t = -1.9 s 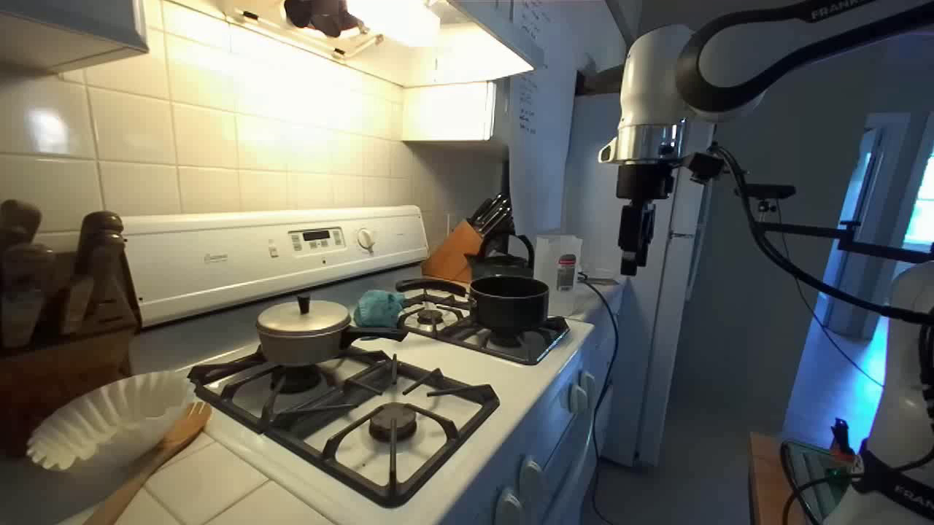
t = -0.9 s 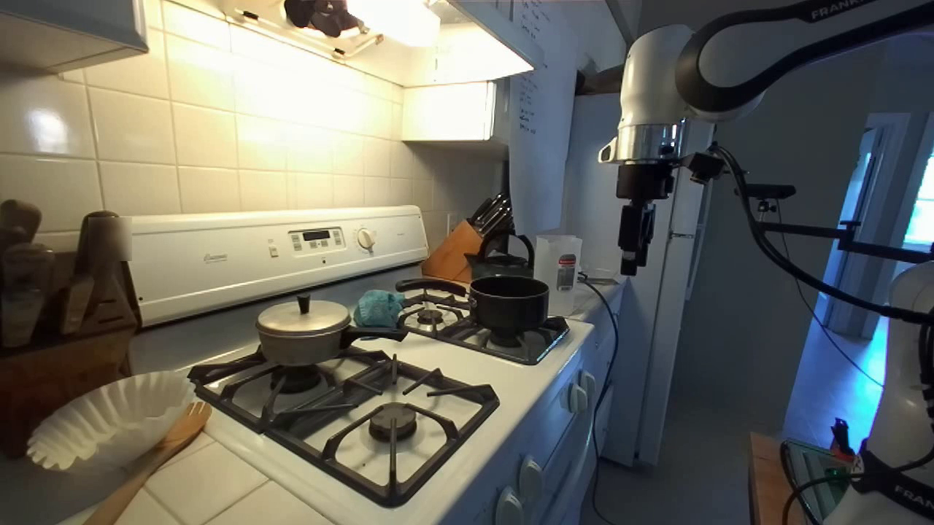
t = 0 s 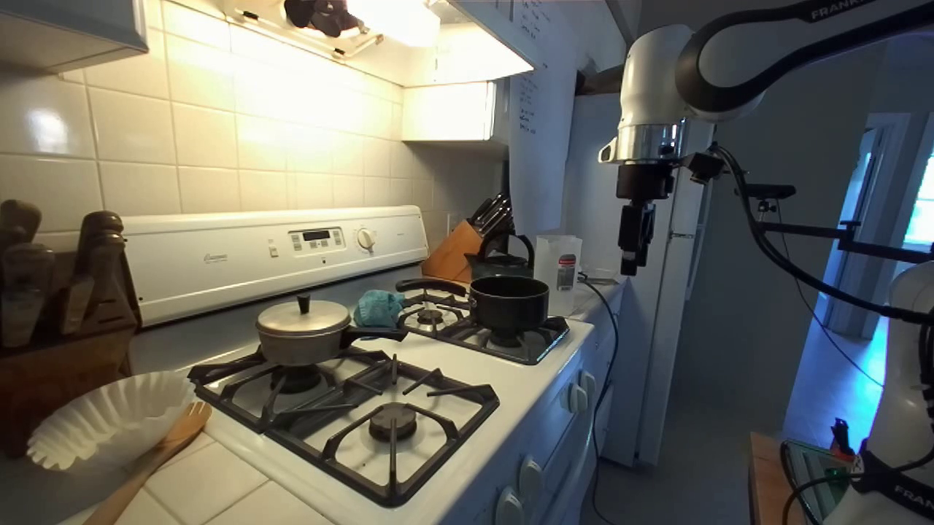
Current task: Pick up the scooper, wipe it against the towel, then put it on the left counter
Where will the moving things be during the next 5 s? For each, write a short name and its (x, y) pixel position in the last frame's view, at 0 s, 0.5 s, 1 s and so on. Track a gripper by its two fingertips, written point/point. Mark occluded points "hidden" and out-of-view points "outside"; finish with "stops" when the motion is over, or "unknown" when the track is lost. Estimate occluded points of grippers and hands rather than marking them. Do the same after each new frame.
gripper: (637, 264)/(627, 273) (636, 264)/(626, 273) (596, 233)/(578, 239) (559, 237)/(534, 240) (534, 251)/(510, 259) (522, 270)/(498, 280) (510, 278)/(487, 288) (497, 286)/(476, 297) (504, 289)/(483, 300) (505, 302)/(496, 308) (500, 299)/(499, 300)

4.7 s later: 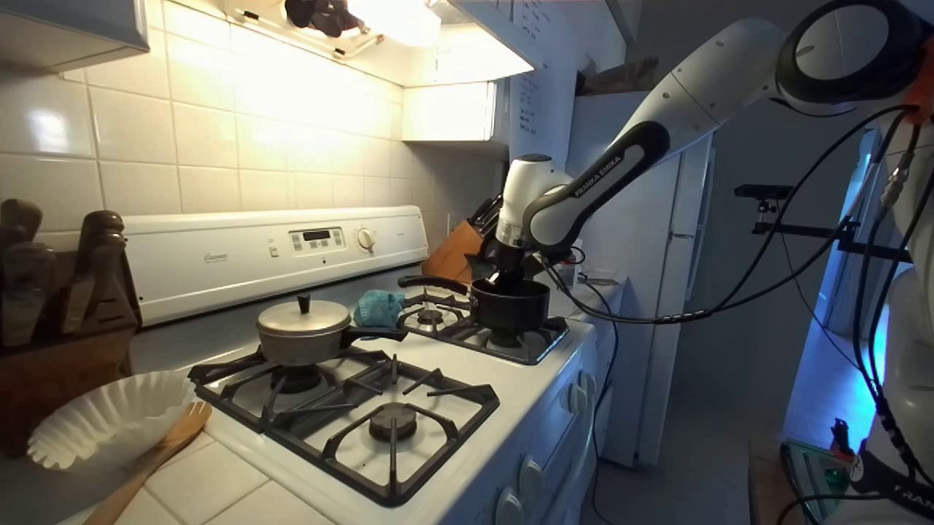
black measuring scoop: hidden hidden hidden (498, 259) (499, 254) (501, 249) (506, 246) (521, 263) (519, 257) (507, 249) (489, 236)
gripper: (502, 304)/(497, 306) (499, 294)/(498, 294) (496, 269)/(495, 269) (494, 251)/(493, 251) (497, 246)/(496, 246) (506, 263)/(505, 263) (505, 242)/(505, 241) (512, 254)/(511, 253) (510, 251)/(509, 250) (507, 249)/(507, 249) (485, 233)/(485, 232)

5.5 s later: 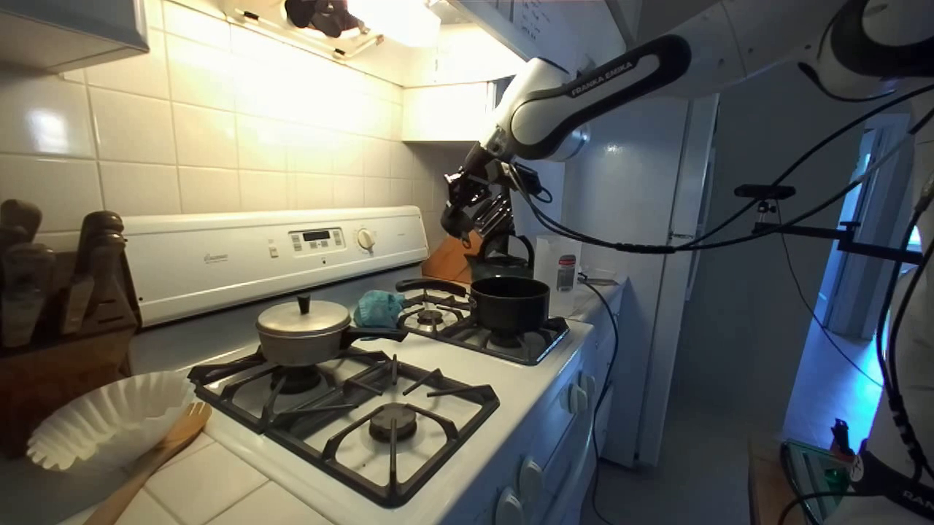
black measuring scoop: (455, 222) (425, 220) (412, 230) (399, 240) (387, 251) (381, 265) (375, 276) (375, 297) (395, 293) (412, 293) (388, 287)
gripper: (449, 216)/(448, 216) (414, 213)/(413, 212) (412, 213)/(411, 213) (390, 221)/(390, 220) (380, 242)/(379, 242) (373, 255)/(372, 254) (367, 264)/(366, 264) (365, 286)/(364, 286) (387, 284)/(386, 284) (403, 283)/(403, 283) (383, 284)/(382, 283)

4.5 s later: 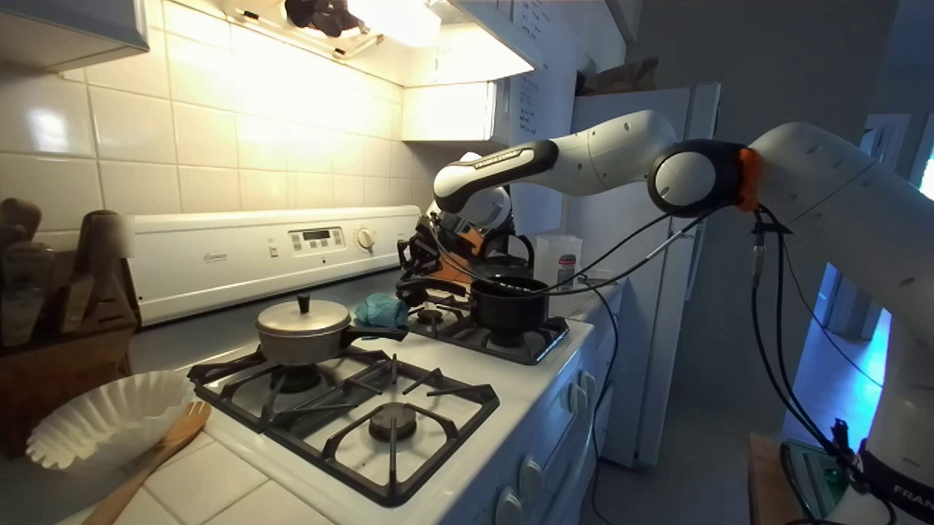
black measuring scoop: (413, 293) (386, 286) (364, 282) (365, 294) (383, 301) (401, 301) (432, 287) (418, 261) (372, 217) (354, 205) (354, 214)
gripper: (404, 284)/(403, 283) (380, 283)/(379, 283) (354, 268)/(353, 267) (356, 283)/(355, 282) (379, 293)/(378, 292) (386, 291)/(385, 291) (428, 285)/(427, 285) (412, 254)/(411, 253) (368, 204)/(367, 204) (329, 179)/(328, 179) (345, 202)/(344, 202)

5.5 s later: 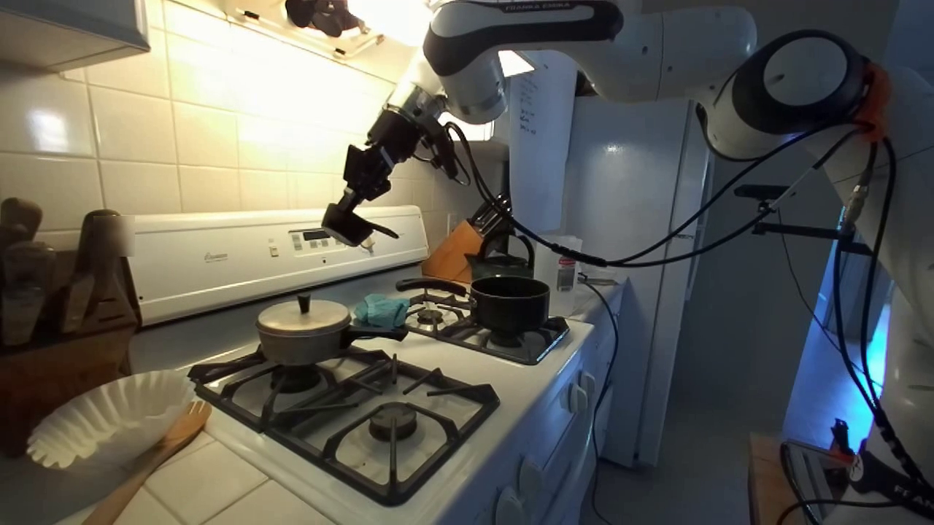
black measuring scoop: (352, 225) (332, 263) (322, 288) (313, 310) (308, 335) (305, 350) (276, 358) (218, 370) (209, 388) (218, 401) (227, 453)
gripper: (344, 214)/(343, 214) (324, 252)/(323, 251) (326, 296)/(325, 296) (324, 306)/(323, 307) (298, 336)/(298, 336) (301, 347)/(301, 347) (276, 358)/(276, 359) (223, 370)/(223, 371) (224, 388)/(225, 389) (238, 396)/(239, 397) (245, 452)/(246, 453)

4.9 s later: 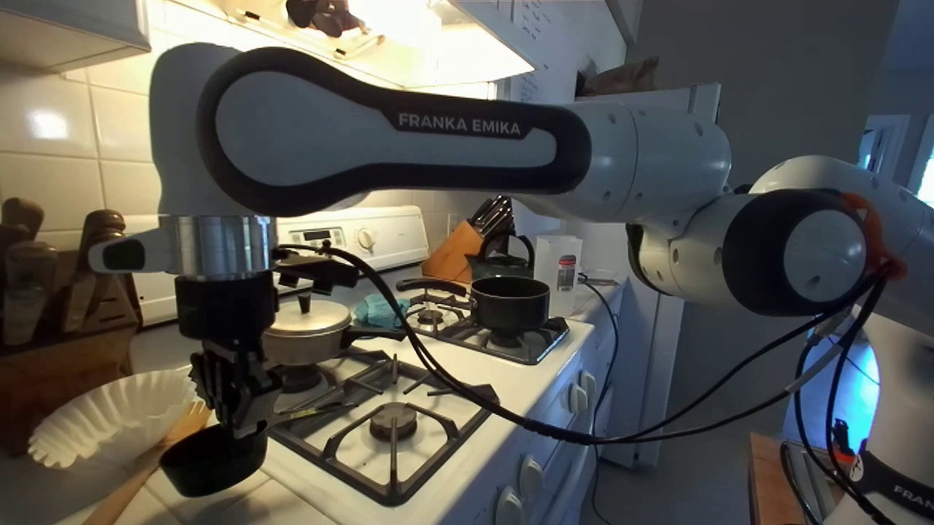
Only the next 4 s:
black measuring scoop: (226, 454) (228, 452) (218, 458) (205, 475) stops
gripper: (243, 450)/(244, 451) (247, 451)/(248, 452) (233, 455)/(234, 456) (211, 462)/(217, 472) (188, 439)/(210, 479) (68, 436)/(118, 507) (94, 352)/(148, 403) (98, 332)/(159, 381) (10, 305)/(106, 367)

